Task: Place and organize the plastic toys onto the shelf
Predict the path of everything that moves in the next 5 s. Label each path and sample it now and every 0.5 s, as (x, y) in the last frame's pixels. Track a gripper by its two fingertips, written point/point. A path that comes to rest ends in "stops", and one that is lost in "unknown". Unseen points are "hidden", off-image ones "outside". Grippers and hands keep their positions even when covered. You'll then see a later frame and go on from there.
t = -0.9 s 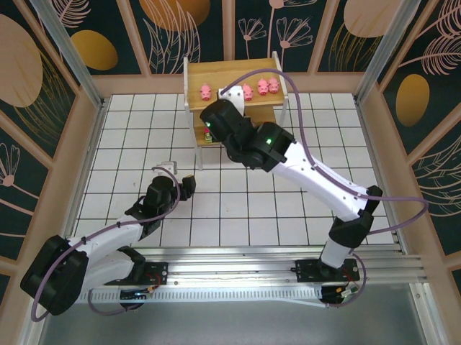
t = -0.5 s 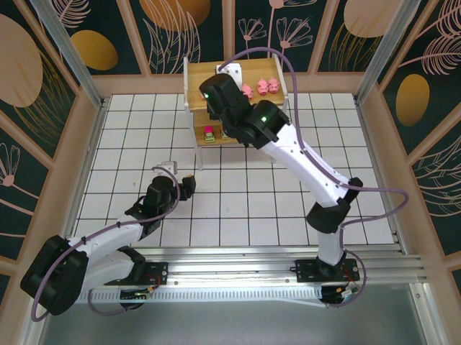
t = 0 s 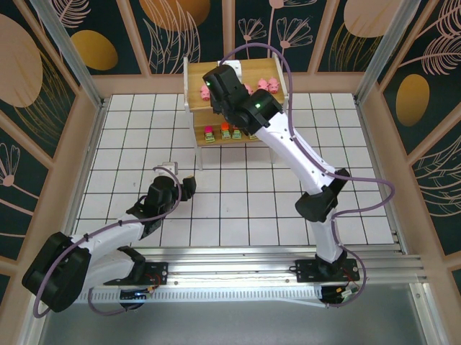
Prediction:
robot's left gripper: (172, 177)/(190, 177) (172, 177)/(191, 177) (173, 176)/(191, 176) (173, 176)/(192, 176) (173, 176)/(192, 176) (173, 176)/(192, 176) (171, 175)/(191, 175) (164, 172)/(189, 171) (152, 171)/(178, 167) (134, 163)/(160, 157) (120, 160)/(147, 155)
robot's right gripper: (222, 95)/(232, 94) (222, 95)/(233, 94) (222, 94)/(233, 93) (220, 95)/(233, 93) (219, 94)/(234, 93) (224, 82)/(241, 81) (243, 102)/(263, 100) (277, 132)/(302, 133) (301, 158)/(325, 164) (305, 159)/(329, 164) (319, 156)/(342, 162)

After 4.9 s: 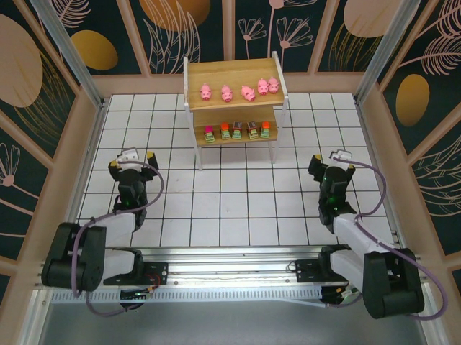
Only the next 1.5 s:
robot's right gripper: (320, 156)/(343, 163) (313, 153)/(336, 156) stops

